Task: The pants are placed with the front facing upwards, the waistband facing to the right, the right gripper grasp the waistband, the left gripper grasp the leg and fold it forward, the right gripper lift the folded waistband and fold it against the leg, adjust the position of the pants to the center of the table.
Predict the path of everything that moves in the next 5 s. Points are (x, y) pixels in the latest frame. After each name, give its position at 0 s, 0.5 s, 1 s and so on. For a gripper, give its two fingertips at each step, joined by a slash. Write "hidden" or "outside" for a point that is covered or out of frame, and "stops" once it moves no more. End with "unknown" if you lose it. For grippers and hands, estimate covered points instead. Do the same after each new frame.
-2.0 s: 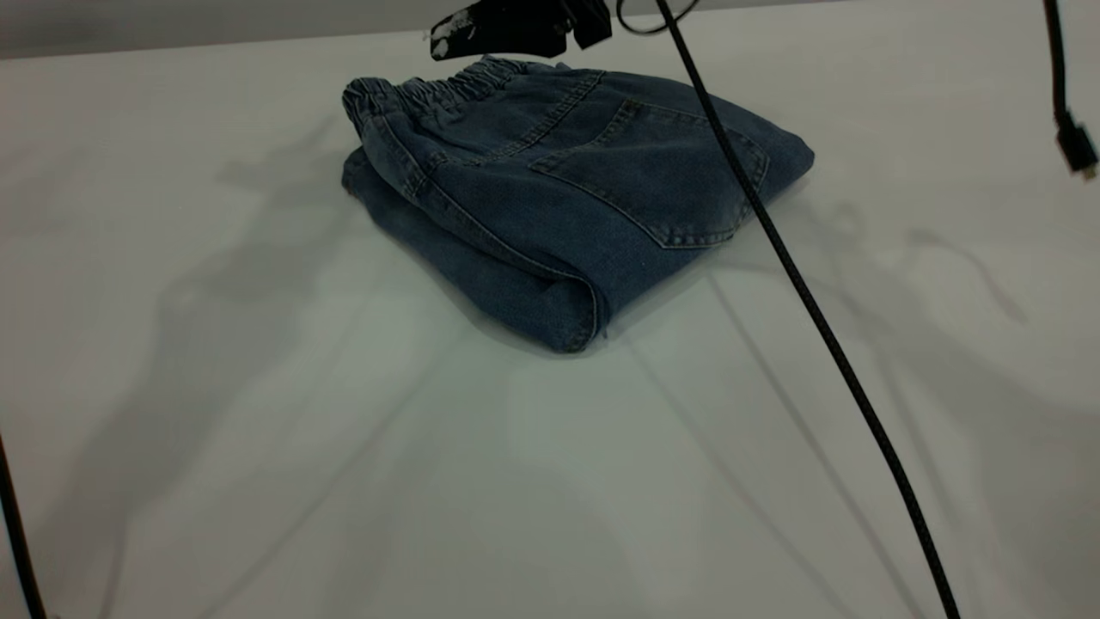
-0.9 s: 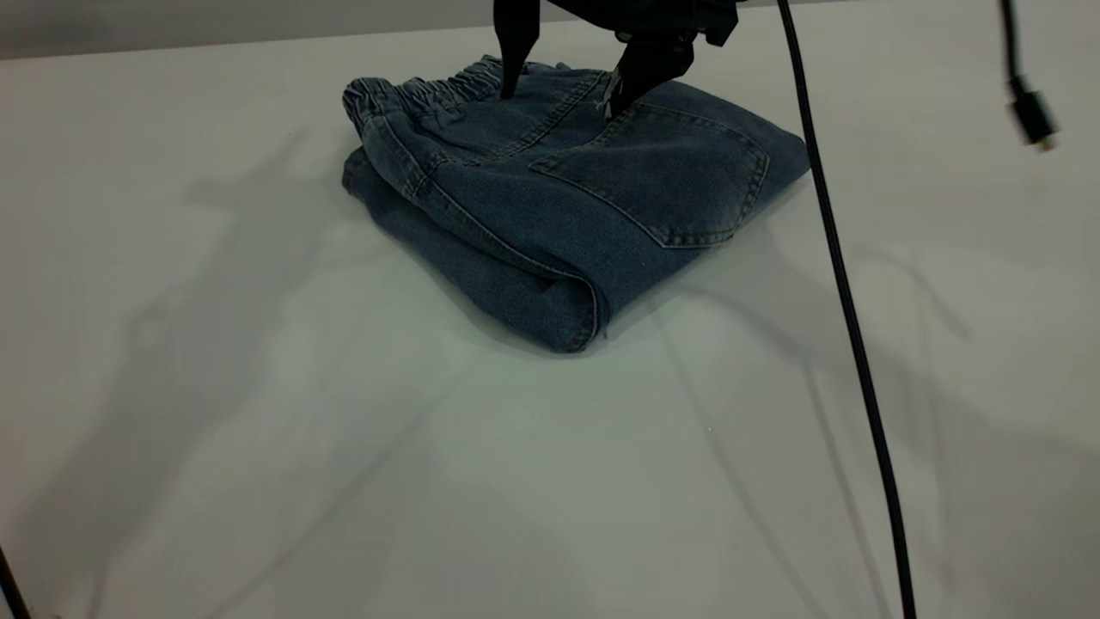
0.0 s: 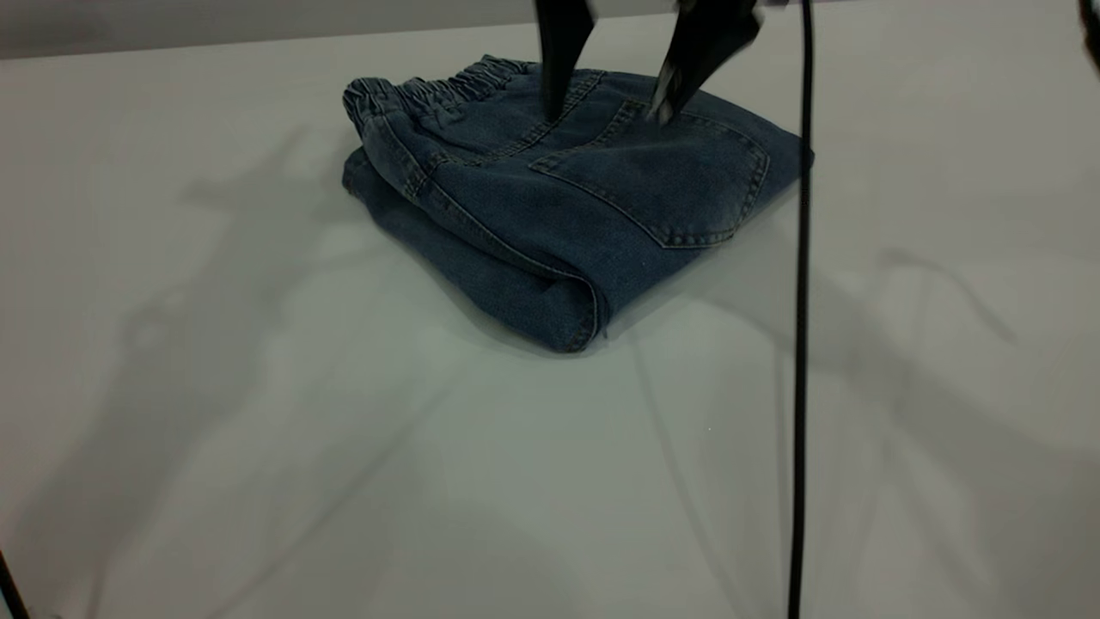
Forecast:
folded blue denim pants: (566, 187) (566, 187) (566, 187) (567, 190) (574, 200) (581, 210) (583, 213) (583, 213) (583, 213) (583, 213) (576, 226)
robot's right gripper: (649, 80)/(724, 83) (580, 107)/(643, 129) (557, 102)/(618, 117) (565, 137)/(626, 143) (539, 170)/(600, 163) (586, 211)/(640, 187) (550, 171)/(606, 154) (505, 116)/(564, 129) (558, 143)/(611, 155) (547, 176)/(602, 182) (540, 233)/(597, 221)

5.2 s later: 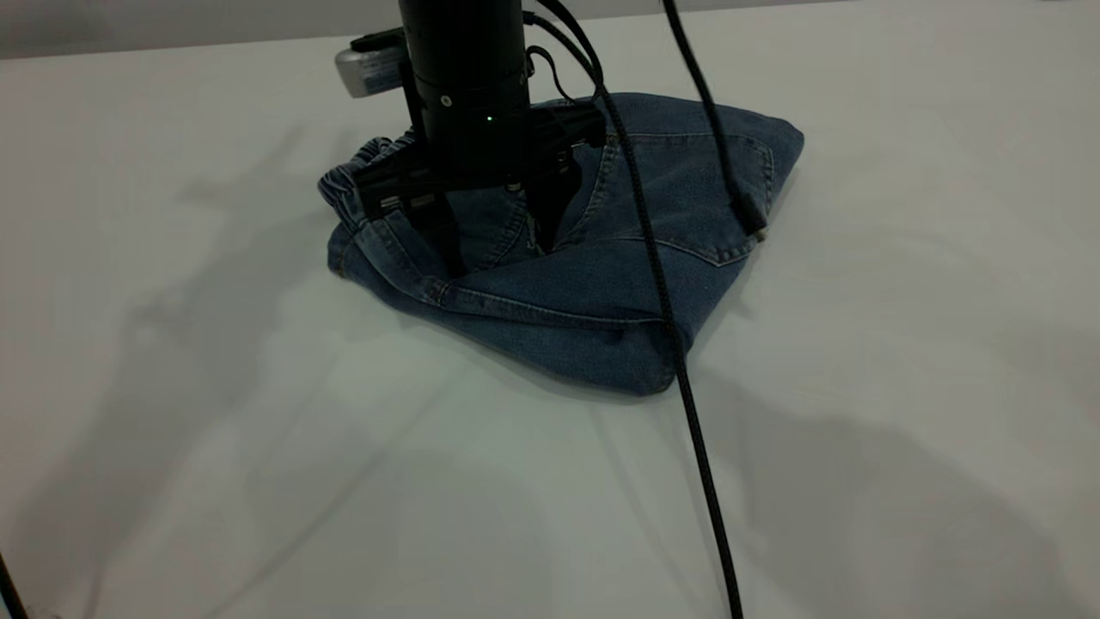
folded blue denim pants: (572, 234) (559, 245) (559, 246) (559, 246) (559, 246) (568, 255) (588, 258) stops
robot's right gripper: (542, 234)/(597, 218) (521, 225)/(574, 208) (512, 187)/(568, 170) (500, 216)/(561, 213) (498, 192)/(553, 211) (527, 278)/(586, 283) (601, 285)/(658, 270) (534, 151)/(597, 135) outside outside outside

